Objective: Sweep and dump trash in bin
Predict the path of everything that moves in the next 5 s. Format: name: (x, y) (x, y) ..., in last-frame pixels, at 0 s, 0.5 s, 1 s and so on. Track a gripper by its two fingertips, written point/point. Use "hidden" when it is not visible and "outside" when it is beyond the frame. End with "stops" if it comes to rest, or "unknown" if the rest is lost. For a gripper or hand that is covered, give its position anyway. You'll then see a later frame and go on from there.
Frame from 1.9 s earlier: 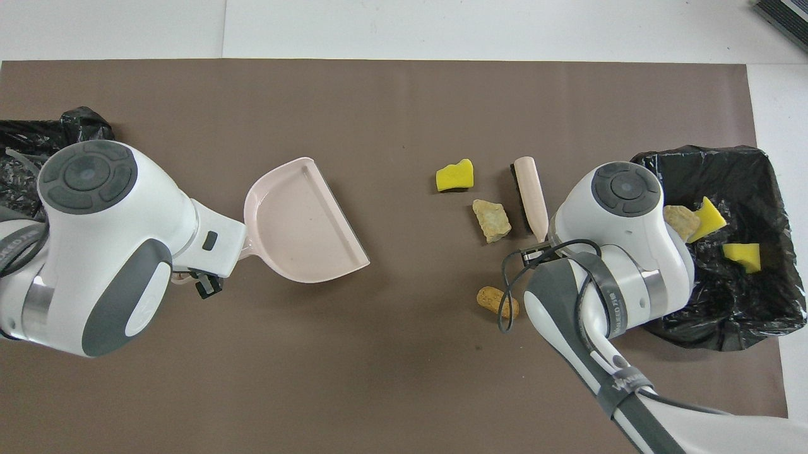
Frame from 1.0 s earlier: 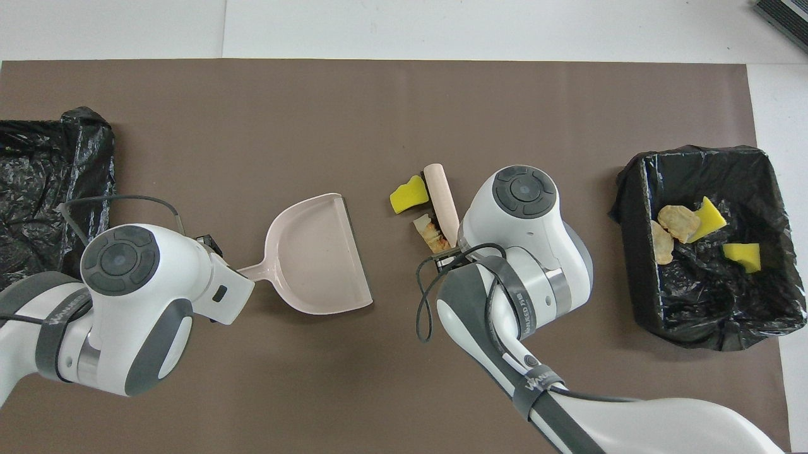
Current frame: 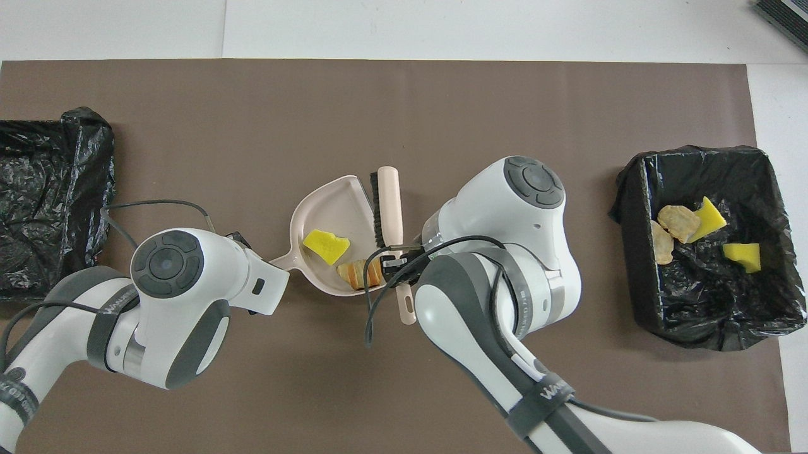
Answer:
pink dustpan: (328, 237) (346, 251) (355, 260) (356, 261) (356, 261) (352, 261) (339, 246) (324, 243) (211, 243) (80, 245) (35, 241)
beige hand brush: (393, 237) (439, 239) (485, 265) (508, 341) (488, 337) (401, 307) (413, 287) (433, 278) (400, 315) (367, 363) (365, 366)
yellow sponge piece: (326, 245) (338, 258) (347, 265) (348, 266) (348, 266) (337, 260) (321, 247) (305, 244) (196, 240) (65, 240) (17, 242)
striped bread piece: (361, 274) (372, 289) (379, 298) (380, 299) (380, 299) (355, 292) (339, 276) (325, 274) (214, 276) (80, 279) (30, 276)
brown nugget: hidden hidden hidden (486, 298) (465, 289) (372, 248) (336, 226) (320, 221) (218, 217) (88, 215) (32, 211)
robot's left gripper: (263, 279)/(257, 264) (282, 291)/(278, 275) (282, 291)/(278, 275) (282, 291)/(278, 275) (281, 290)/(277, 275) (280, 290)/(276, 275) (267, 279)/(262, 263) (201, 272)/(197, 255) (70, 263)/(70, 244) outside outside
robot's right gripper: (412, 280)/(400, 281) (498, 311)/(483, 310) (531, 379)/(517, 374) (509, 393)/(496, 388) (431, 359)/(419, 357) (389, 343)/(376, 344) (430, 334)/(417, 337) (456, 325)/(442, 328) (404, 371)/(390, 373) (373, 408)/(360, 409) (386, 394)/(347, 395)

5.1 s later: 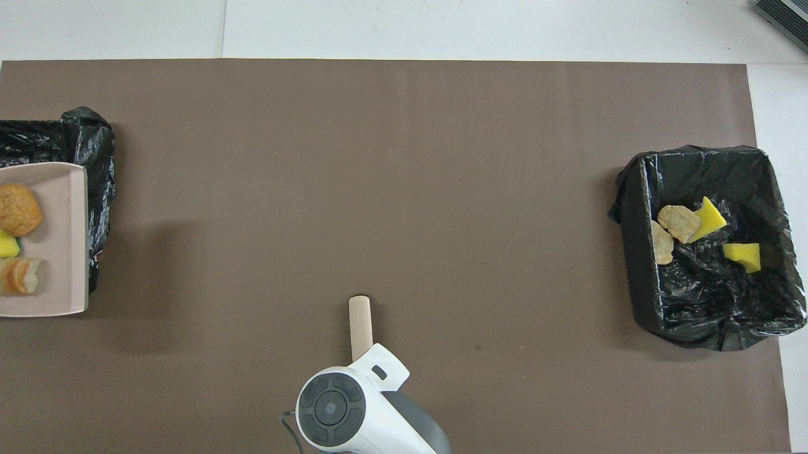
pink dustpan: (23, 240) (3, 240) (2, 233) (3, 225) (3, 209) (3, 173) hidden (4, 139) (8, 139) (28, 132) (116, 131)
yellow sponge piece: (3, 242) hidden hidden hidden hidden (1, 201) (6, 204) (10, 204) (13, 204) (14, 204) hidden
striped bread piece: (15, 275) hidden hidden hidden (10, 259) (13, 260) (9, 261) (8, 261) (8, 261) (8, 261) hidden
brown nugget: (16, 209) hidden hidden hidden (13, 203) (34, 201) (42, 199) (42, 198) (43, 198) (43, 198) hidden
robot's left gripper: outside outside outside outside outside outside outside outside outside outside (63, 206)/(43, 194)
robot's right gripper: (401, 379)/(350, 379) (458, 322)/(401, 331) (552, 250)/(497, 271) (657, 211)/(600, 224) (759, 195)/(697, 196) (806, 208)/(738, 206) stops

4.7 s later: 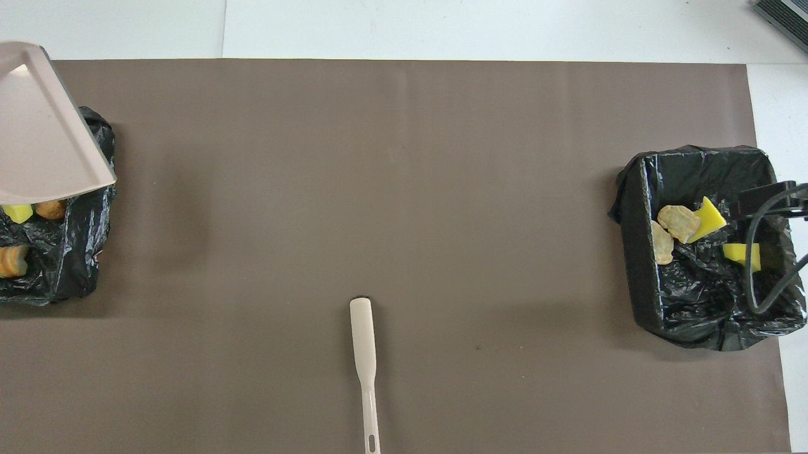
pink dustpan: (38, 129) (163, 133) (281, 143) (358, 157) (377, 163) (377, 173) stops
robot's left gripper: outside (135, 213)/(115, 206) (286, 230)/(268, 227) (359, 232)/(343, 230) (367, 234)/(351, 232) (369, 243)/(354, 240) (373, 241)/(348, 238) (352, 219)/(304, 218) (225, 200)/(168, 203) (127, 204)/(62, 205) (71, 218)/outside

